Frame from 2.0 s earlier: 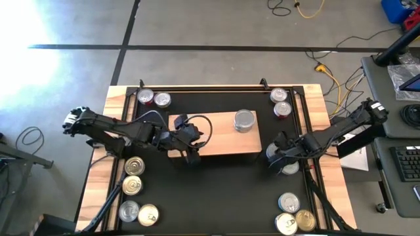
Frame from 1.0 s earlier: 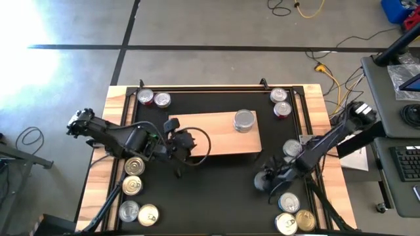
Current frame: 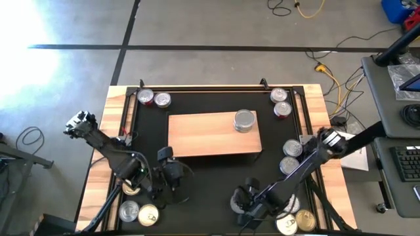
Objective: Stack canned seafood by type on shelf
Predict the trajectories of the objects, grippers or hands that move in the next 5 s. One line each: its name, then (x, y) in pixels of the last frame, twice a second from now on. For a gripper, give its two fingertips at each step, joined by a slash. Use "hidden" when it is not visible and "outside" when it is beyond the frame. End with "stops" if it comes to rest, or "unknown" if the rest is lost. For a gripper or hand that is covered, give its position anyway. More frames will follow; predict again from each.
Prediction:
plain silver can: (240, 203) (240, 203) (240, 203) (240, 203) (238, 202) (236, 201) (236, 202) (236, 202) (237, 202) (238, 199) (241, 187)
left gripper: (183, 171)/(180, 181) (184, 186)/(180, 195) (187, 191)/(184, 199) (201, 199)/(199, 208) (209, 198)/(207, 210) (216, 197)/(215, 211) (226, 194)/(224, 211) (232, 193)/(230, 210) (235, 193)/(233, 210) (235, 191)/(233, 210) (228, 184)/(226, 202)
right gripper: (237, 193)/(240, 211) (251, 195)/(253, 211) (255, 195)/(255, 210) (253, 195)/(252, 210) (246, 193)/(245, 211) (240, 192)/(240, 211) (238, 192)/(238, 212) (236, 192)/(238, 212) (237, 192)/(238, 212) (239, 189)/(240, 209) (244, 177)/(245, 197)

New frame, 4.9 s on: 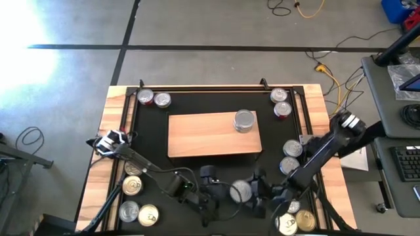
plain silver can: (241, 191) (242, 170) (243, 151) (242, 144) (244, 144) (245, 143) stops
left gripper: (227, 188)/(225, 206) (230, 170)/(228, 186) (235, 152)/(232, 167) (242, 136)/(239, 151) (247, 135)/(245, 150) (249, 134)/(247, 150) (250, 134)/(248, 150) (250, 135)/(249, 149) (251, 135)/(249, 148) (251, 134)/(248, 146) (250, 132)/(248, 144)
right gripper: (243, 182)/(244, 201) (245, 159)/(247, 179) (246, 140)/(248, 160) (244, 135)/(247, 154) (246, 135)/(248, 154) (248, 134)/(250, 153) (250, 134)/(251, 153) (252, 134)/(253, 153) (254, 134)/(255, 152) (257, 135)/(258, 153) (261, 137)/(262, 154)

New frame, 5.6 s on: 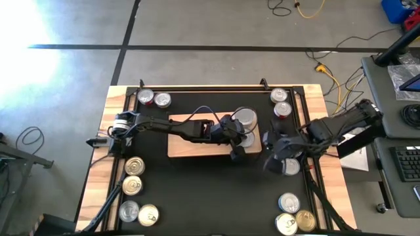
blue-label pull-tab can: (289, 203) (289, 203) (289, 203) (289, 203) hidden hidden (251, 195) (242, 197) (236, 198) stops
left gripper: (249, 129)/(247, 141) (245, 136)/(242, 148) (240, 142)/(238, 154) (236, 149)/(234, 161) (221, 165)/(219, 177) (195, 188)/(192, 199) (186, 193)/(182, 204) (194, 195)/(191, 207) (201, 196)/(198, 209) (207, 196)/(205, 209) (217, 195)/(216, 209)
right gripper: (265, 138)/(266, 155) (270, 157)/(271, 174) (275, 176)/(275, 192) (280, 195)/(280, 210) (278, 195)/(279, 210) (274, 200)/(276, 215) (245, 186)/(246, 203) (243, 186)/(245, 204) (242, 186)/(246, 205) (247, 188)/(248, 206) (242, 188)/(242, 206)

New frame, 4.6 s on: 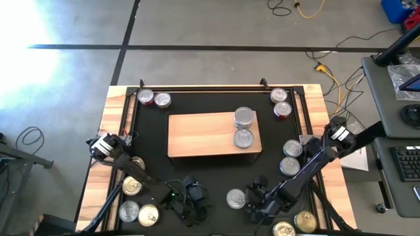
blue-label pull-tab can: (236, 198) (234, 197) (226, 199) (226, 199) (226, 199) (225, 199) (224, 199) (224, 199) (224, 199) (224, 198) (228, 196)
left gripper: (208, 195)/(206, 208) (220, 195)/(218, 209) (224, 191)/(221, 208) (224, 191)/(221, 208) (226, 191)/(223, 208) (227, 191)/(224, 208) (228, 191)/(224, 208) (228, 190)/(224, 207) (228, 190)/(224, 207) (228, 189)/(225, 206) (231, 187)/(228, 204)
right gripper: (247, 188)/(248, 206) (240, 188)/(241, 206) (230, 190)/(232, 209) (228, 190)/(230, 209) (228, 190)/(230, 209) (227, 190)/(229, 209) (227, 190)/(228, 209) (227, 189)/(228, 208) (227, 189)/(228, 208) (226, 189)/(228, 208) (229, 186)/(231, 205)

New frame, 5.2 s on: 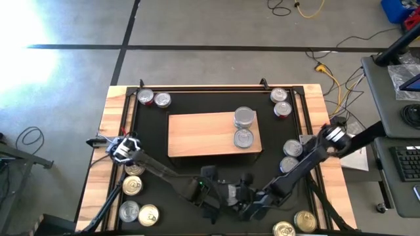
blue-label pull-tab can: (229, 195) (237, 172) (245, 149) (247, 139) (244, 136) (244, 136) (244, 135) (244, 136) (246, 135) stops
left gripper: (232, 186)/(229, 203) (234, 169)/(231, 186) (235, 153)/(233, 169) (233, 141)/(231, 155) (231, 132)/(229, 146) (239, 128)/(237, 144) (244, 126)/(241, 142) (248, 127)/(244, 143) (251, 127)/(247, 143) stops
right gripper: (230, 186)/(232, 205) (240, 163)/(242, 182) (251, 140)/(252, 159) (253, 129)/(254, 148) (250, 127)/(251, 146) (250, 127)/(250, 146) (250, 127)/(250, 146) (250, 127)/(250, 146) (251, 127)/(252, 145) (255, 126)/(255, 144) (259, 125)/(259, 142)

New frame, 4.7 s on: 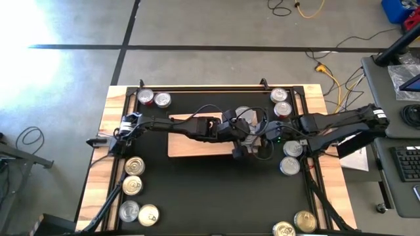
left gripper: (253, 127)/(249, 143) (253, 127)/(249, 143) (254, 126)/(250, 142) (246, 126)/(243, 142) (238, 127)/(236, 141) (234, 124)/(231, 138) (236, 123)/(232, 135) (233, 126)/(226, 135) (224, 139)/(219, 149) (216, 159)/(213, 170) (214, 199)/(208, 205)
right gripper: (256, 125)/(256, 144) (261, 125)/(261, 142) (262, 121)/(262, 136) (254, 115)/(255, 132) (247, 110)/(247, 128) (243, 108)/(244, 126) (249, 109)/(250, 125) (257, 118)/(262, 130) (273, 148)/(276, 163) (285, 171)/(287, 188) (282, 165)/(284, 180)

